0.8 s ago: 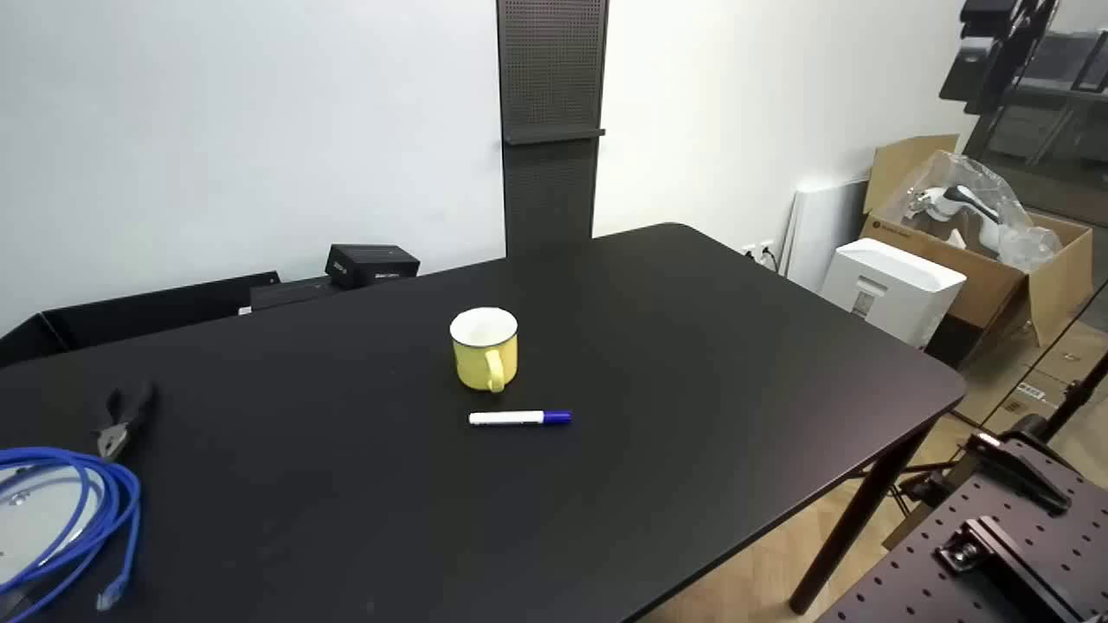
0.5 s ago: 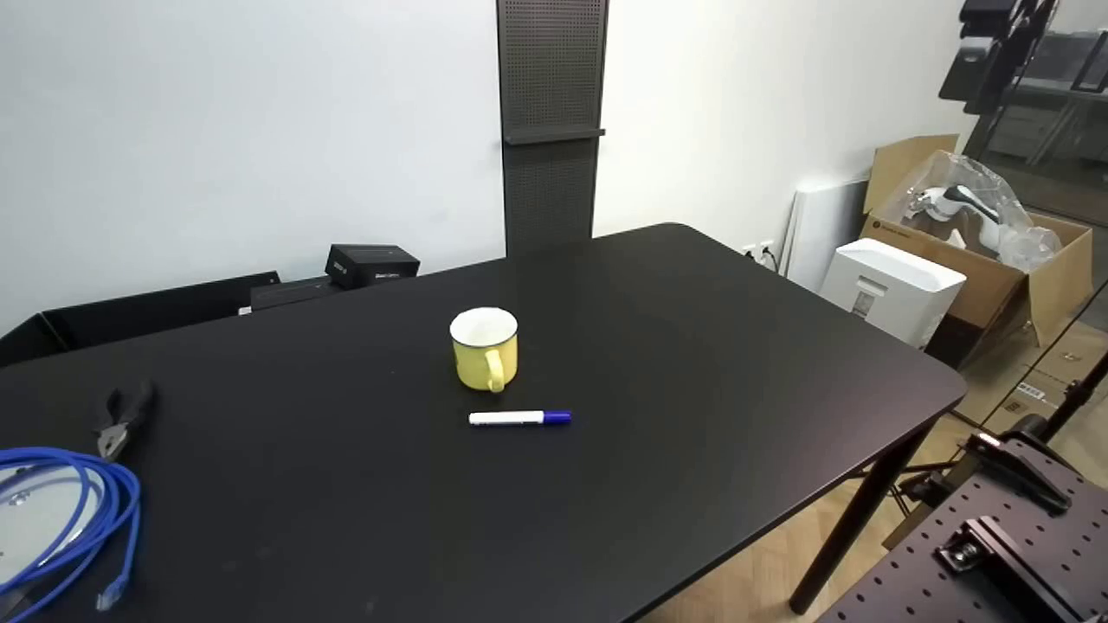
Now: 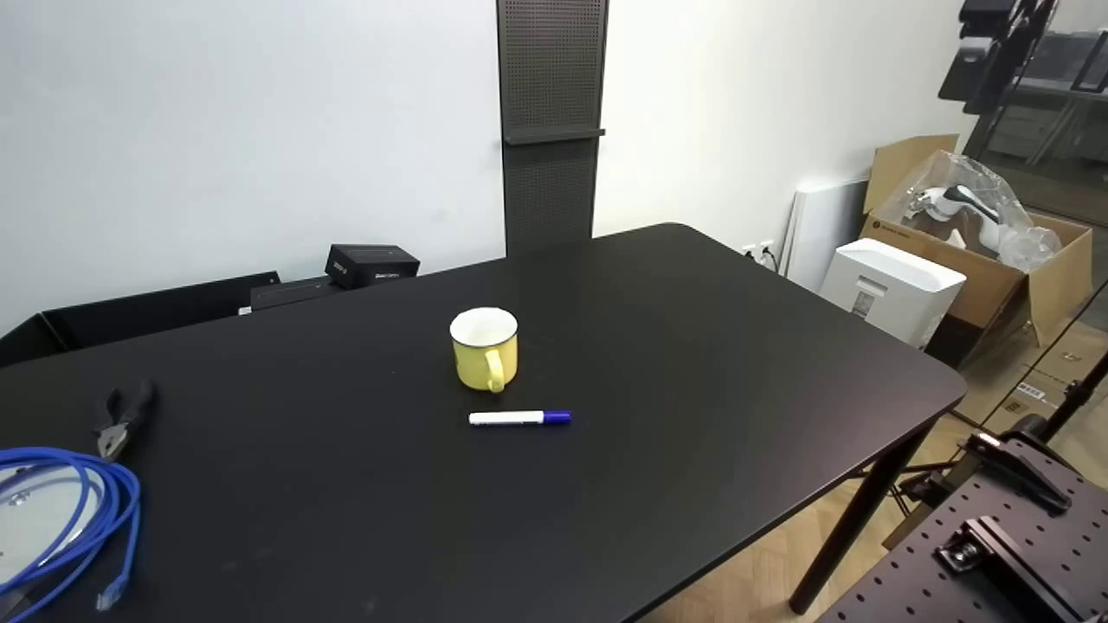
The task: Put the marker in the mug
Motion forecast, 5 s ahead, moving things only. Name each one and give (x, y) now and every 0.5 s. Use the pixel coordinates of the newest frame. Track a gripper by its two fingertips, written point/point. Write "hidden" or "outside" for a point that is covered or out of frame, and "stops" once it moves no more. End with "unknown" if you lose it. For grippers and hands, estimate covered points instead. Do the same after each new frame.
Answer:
white marker with blue cap: (519, 417) (519, 417) (519, 417) (519, 417) (519, 417) (519, 417) (519, 417) (519, 417) (520, 412) (531, 392) (553, 345)
gripper: (976, 111)/(955, 99) (877, 175)/(859, 184) (723, 257)/(706, 291) (633, 302)/(612, 349) (633, 322)/(620, 373) (580, 370)/(579, 425) (539, 384)/(541, 435) (520, 398)/(522, 442) (514, 399)/(515, 419) (526, 400)/(526, 409) (552, 347)/(553, 355)

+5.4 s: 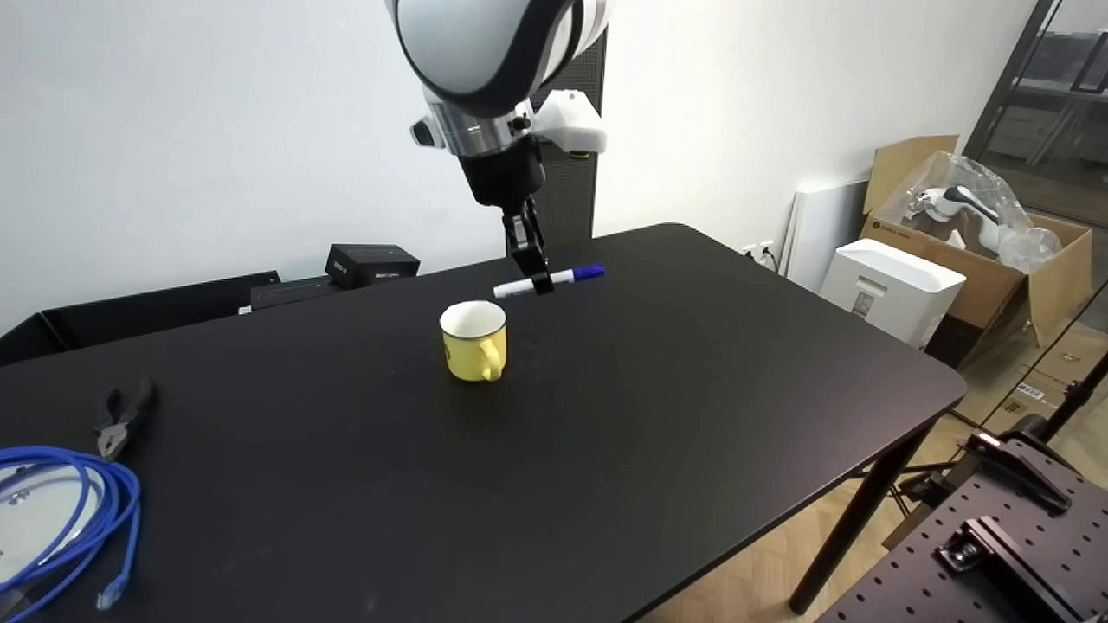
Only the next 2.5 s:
white marker with blue cap: (549, 280) (535, 275) (535, 292) (533, 302) (508, 303) (493, 310)
gripper: (542, 282)/(543, 290) (530, 278)/(530, 285) (531, 295)/(531, 302) (528, 303)/(529, 311) (500, 306)/(501, 314) (488, 308)/(489, 320)

